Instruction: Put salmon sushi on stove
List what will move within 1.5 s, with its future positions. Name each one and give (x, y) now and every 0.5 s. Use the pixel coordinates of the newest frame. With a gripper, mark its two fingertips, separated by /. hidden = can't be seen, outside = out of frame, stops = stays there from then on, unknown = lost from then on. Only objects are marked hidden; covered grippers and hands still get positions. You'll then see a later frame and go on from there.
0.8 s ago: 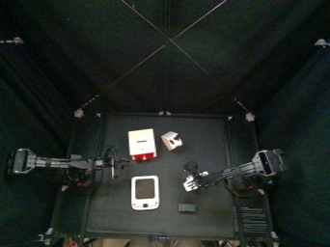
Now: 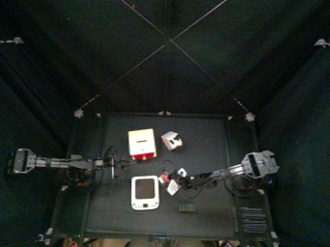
salmon sushi: (164, 179) (153, 183) (149, 185) (148, 185)
right gripper: (162, 183)/(168, 177) (152, 187)/(157, 181) (148, 189)/(153, 183) (147, 189)/(153, 182)

